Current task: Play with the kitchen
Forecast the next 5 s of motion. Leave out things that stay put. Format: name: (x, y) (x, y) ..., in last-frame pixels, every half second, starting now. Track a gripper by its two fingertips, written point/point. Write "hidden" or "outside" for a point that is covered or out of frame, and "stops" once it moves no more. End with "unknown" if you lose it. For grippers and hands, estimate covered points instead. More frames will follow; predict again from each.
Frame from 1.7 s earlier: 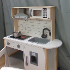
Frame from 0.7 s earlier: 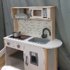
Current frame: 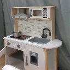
white robot gripper: outside outside outside (0, 27)/(3, 33) (1, 24)/(4, 31) (2, 23)/(4, 30) (4, 22)/(6, 30) (5, 24)/(6, 31) (6, 24)/(7, 31) (7, 24)/(7, 31) (10, 25)/(9, 31)

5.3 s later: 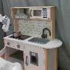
white robot gripper: (11, 25)/(10, 31) (13, 26)/(12, 31) (13, 27)/(12, 31) (14, 28)/(13, 32) (14, 29)/(14, 33) (14, 30)/(14, 33) (15, 30)/(15, 34) (16, 31)/(16, 35) (17, 33)/(16, 36) (17, 33)/(16, 36) (17, 32)/(17, 35)

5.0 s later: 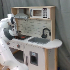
small steel pot: (17, 33) (18, 31) (18, 29) (20, 30) (22, 30) (23, 31) (25, 32) (27, 33) (29, 34) (32, 35) (35, 36)
white robot gripper: (17, 32)/(17, 35) (18, 30)/(16, 33) (19, 29)/(16, 31) (20, 29)/(17, 31) (22, 30)/(18, 32) (23, 31)/(19, 32) (25, 32)/(20, 33) (27, 33)/(22, 34) (29, 34)/(25, 35) (32, 35)/(28, 36) (35, 36)/(31, 38)

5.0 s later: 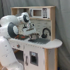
small steel pot: (35, 36) (37, 38) (38, 39) (39, 40) (38, 41) (38, 41) stops
white robot gripper: (35, 36)/(31, 38) (37, 37)/(33, 40) (38, 38)/(34, 41) (39, 39)/(35, 42) (39, 39)/(35, 42) (38, 38)/(34, 41) (34, 34)/(30, 38) (30, 31)/(26, 34) (25, 28)/(22, 31) (19, 27)/(16, 31) (13, 26)/(11, 31)

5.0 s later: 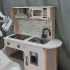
white robot gripper: (13, 26)/(11, 31) (9, 27)/(8, 32) (5, 27)/(5, 32) (2, 28)/(3, 33) (0, 29)/(0, 34) outside outside outside outside outside outside

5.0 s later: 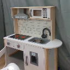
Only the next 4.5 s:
white robot gripper: outside outside outside outside outside (0, 40)/(2, 44) (1, 40)/(5, 43) (4, 41)/(10, 43) (10, 43)/(15, 45) (12, 44)/(17, 46)

